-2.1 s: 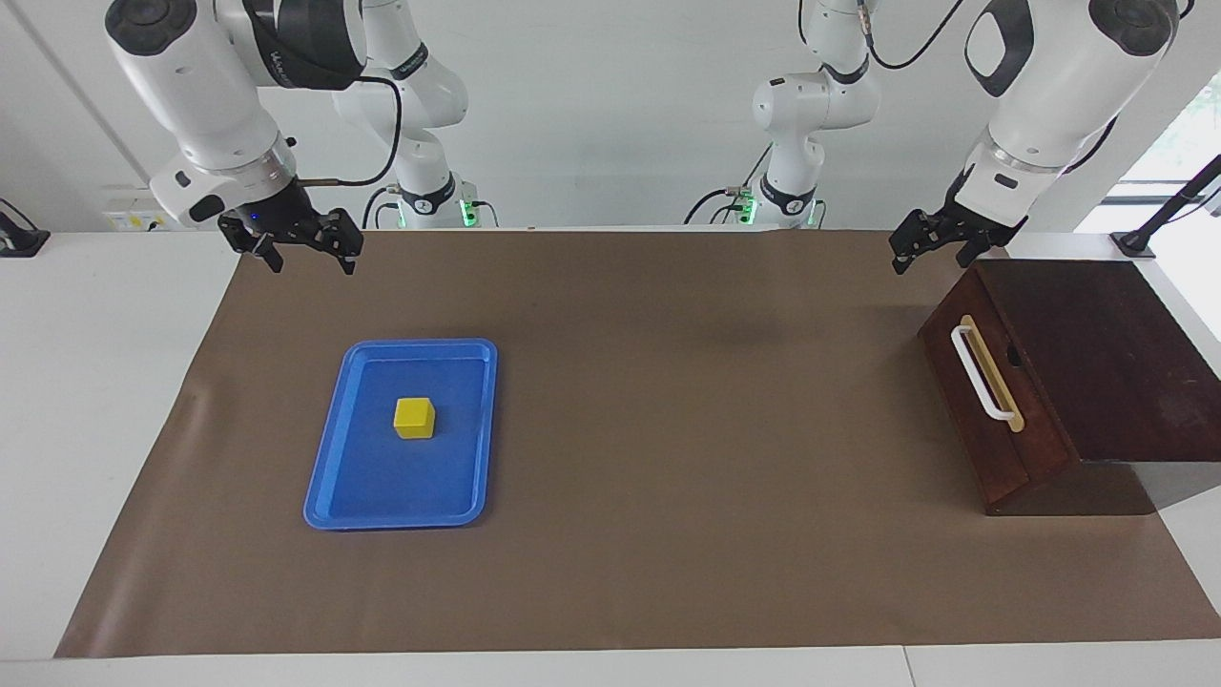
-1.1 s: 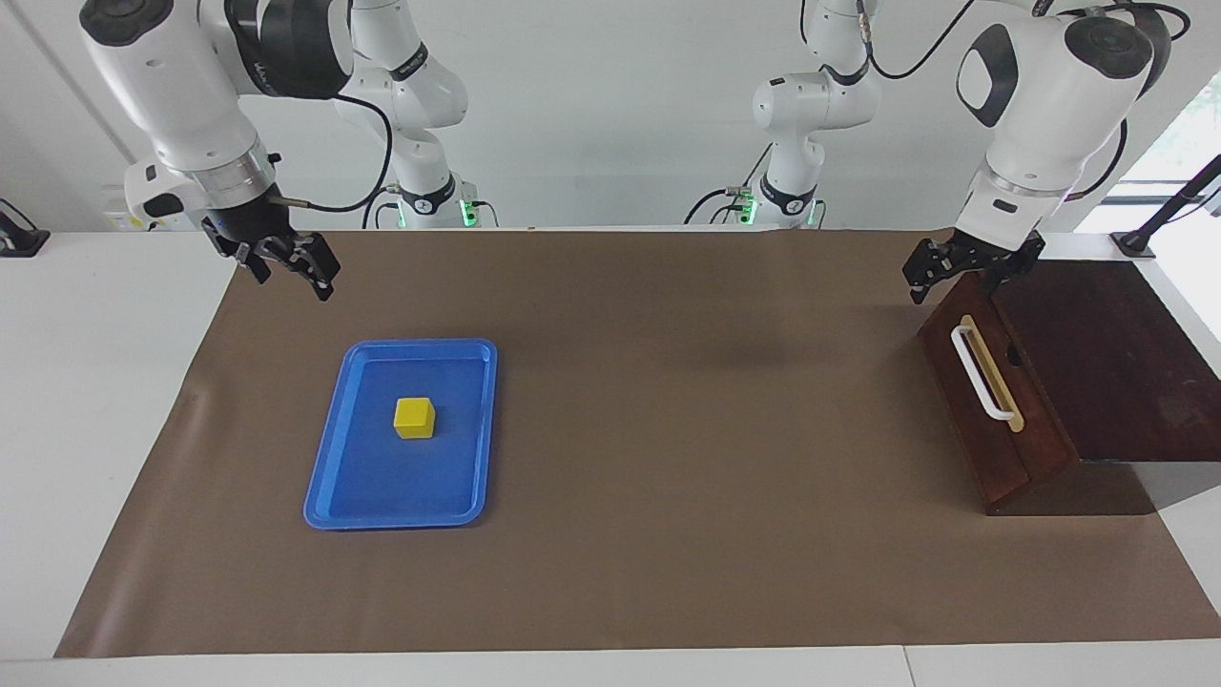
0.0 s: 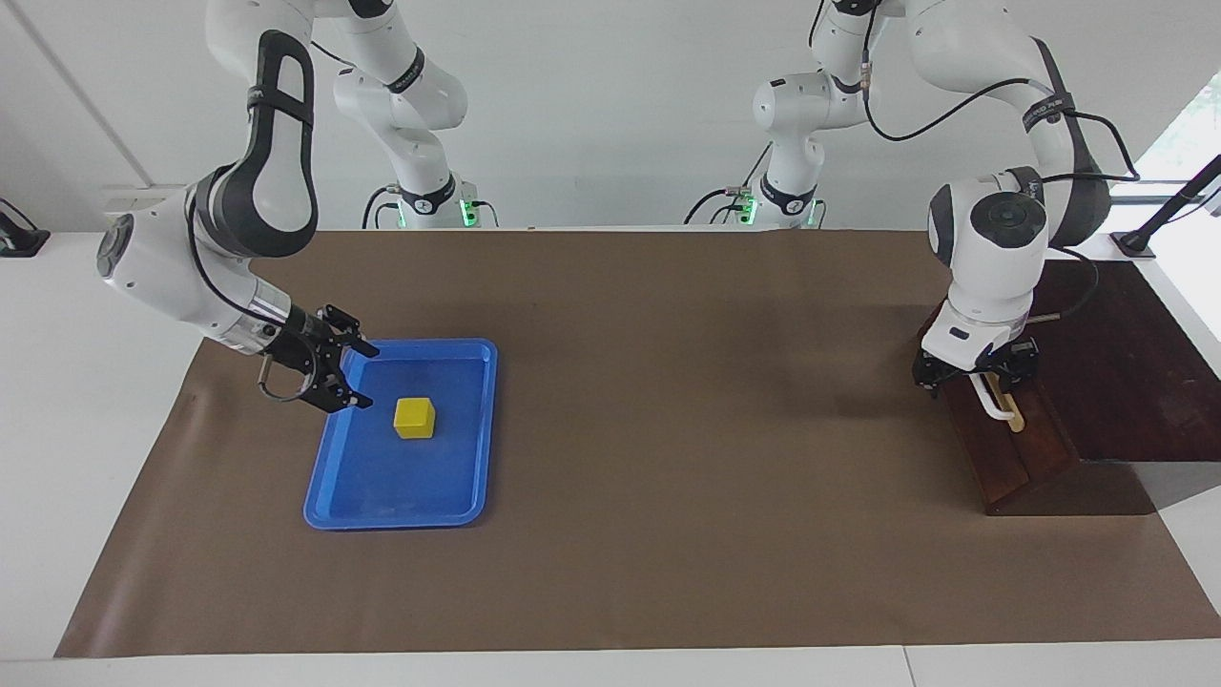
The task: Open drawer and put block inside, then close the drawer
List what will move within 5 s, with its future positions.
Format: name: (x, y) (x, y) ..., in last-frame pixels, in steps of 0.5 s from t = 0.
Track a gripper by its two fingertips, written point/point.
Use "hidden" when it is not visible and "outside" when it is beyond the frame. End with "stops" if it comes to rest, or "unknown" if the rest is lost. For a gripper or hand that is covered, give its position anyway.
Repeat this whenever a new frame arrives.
yellow block: (414, 418) (414, 418) (415, 419) (418, 420) (418, 420) (418, 420) (418, 420) (423, 414) (425, 414) (421, 416) (465, 412)
wooden drawer with white handle: (1061, 384) (1049, 384) (1006, 384) (969, 384) stops
robot's left gripper: (937, 394)/(1002, 388) (922, 398)/(984, 394) (857, 405)/(916, 399) (822, 404)/(880, 396) (818, 403)/(876, 394) (838, 388)/(899, 375) (828, 362)/(873, 333) (764, 352)/(774, 305) (763, 357)/(755, 307) stops
robot's right gripper: (376, 358)/(370, 405) (394, 398)/(388, 443) (399, 407)/(393, 451) (401, 410)/(396, 454) (402, 399)/(397, 445) (412, 395)/(407, 440) (414, 393)/(410, 437) (417, 402)/(415, 430) (418, 402)/(417, 430) (415, 405)/(413, 432) (441, 400)/(438, 432)

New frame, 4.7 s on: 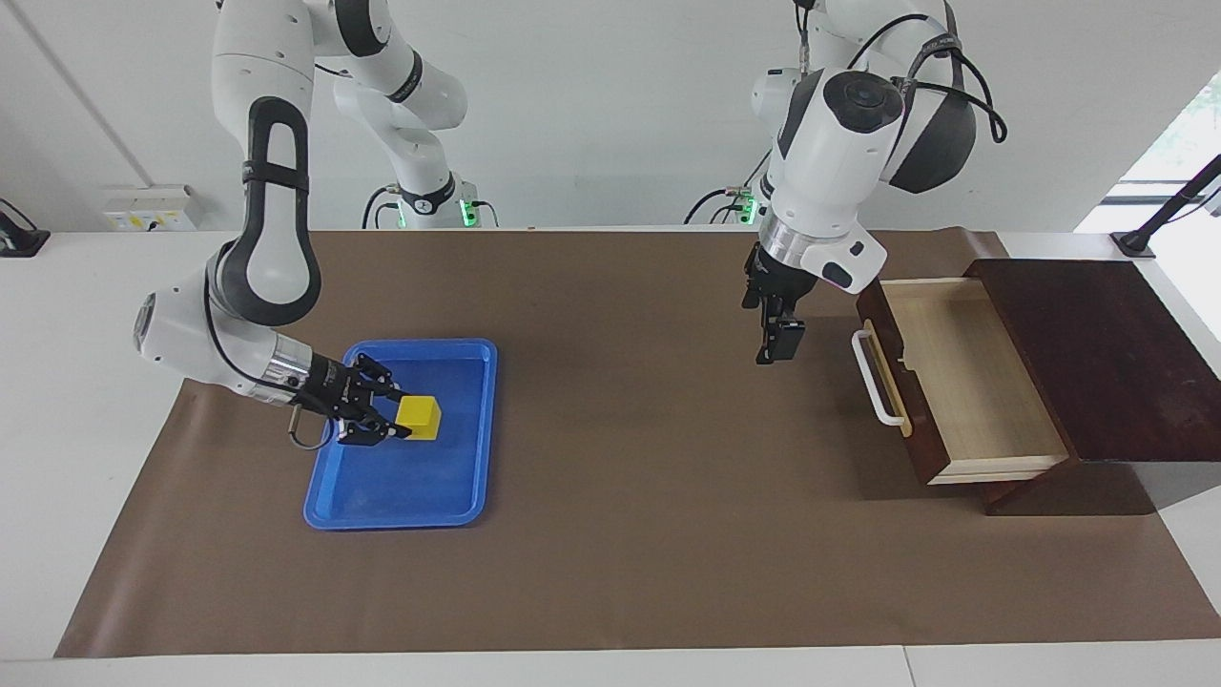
yellow block: (418, 418) (509, 406) (643, 378) (640, 378) (632, 376) (630, 377) (630, 378) (630, 380) (633, 379) (641, 378) (668, 375)
robot's left gripper: (765, 359)/(751, 309) (753, 365)/(736, 314) (697, 377)/(685, 326) (686, 400)/(673, 348) (670, 403)/(659, 353) (661, 402)/(647, 353) (653, 397)/(639, 349) (646, 394)/(637, 362) (647, 393)/(638, 365) (654, 392)/(645, 364) (677, 393)/(665, 365)
robot's right gripper: (411, 404)/(410, 433) (504, 392)/(503, 425) (630, 364)/(636, 394) (629, 363)/(636, 392) (618, 364)/(627, 392) stops

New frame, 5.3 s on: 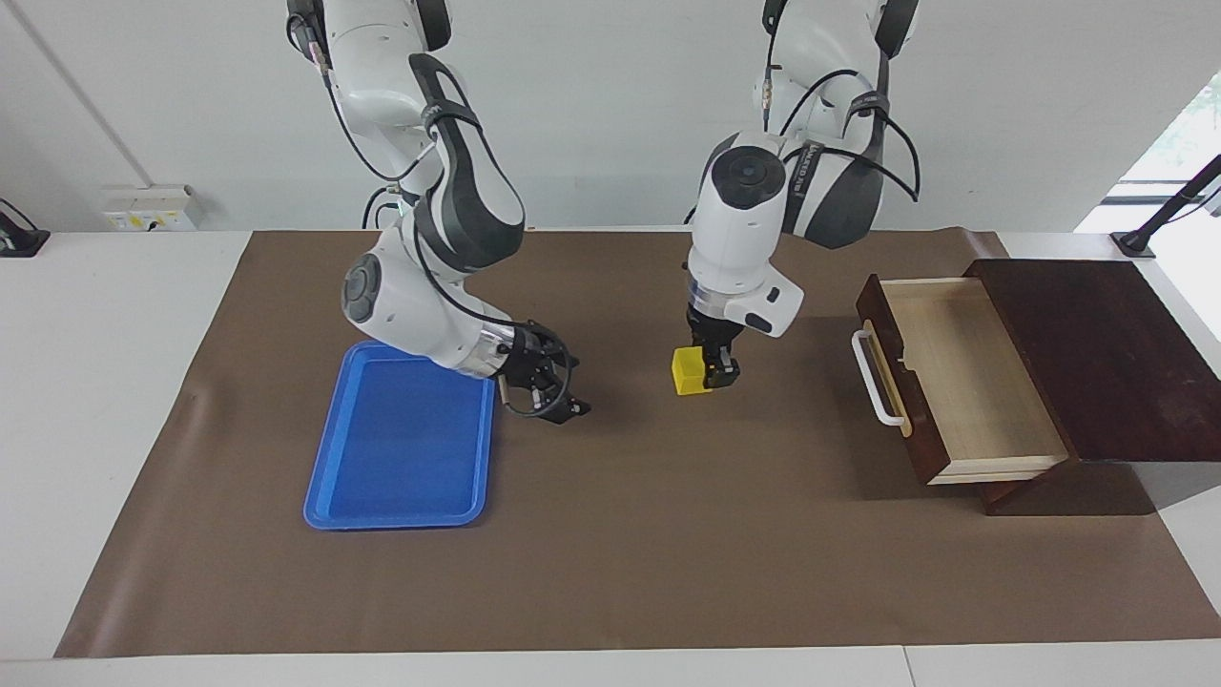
yellow block: (693, 370) (828, 351) (947, 340) (941, 354) (937, 357) (937, 357) (937, 357) (948, 357) (962, 357) hidden hidden
wooden drawer with white handle: (962, 385) (962, 385) (962, 385) (962, 385) (962, 385) (962, 385) (962, 385) (973, 385) (995, 384) (1059, 384) (1061, 384)
robot's left gripper: (708, 386)/(697, 356) (864, 364)/(848, 332) (988, 357)/(972, 325) (960, 368)/(946, 340) (968, 376)/(947, 335) (890, 368)/(872, 318) (854, 379)/(839, 332) (883, 383)/(866, 336) (932, 382)/(913, 335) (1005, 377)/(982, 331) (1010, 373)/(991, 326)
robot's right gripper: (579, 368)/(590, 409) (446, 326)/(478, 363) (314, 274)/(371, 293) (286, 265)/(355, 268) (288, 274)/(357, 273) (293, 268)/(361, 267) stops

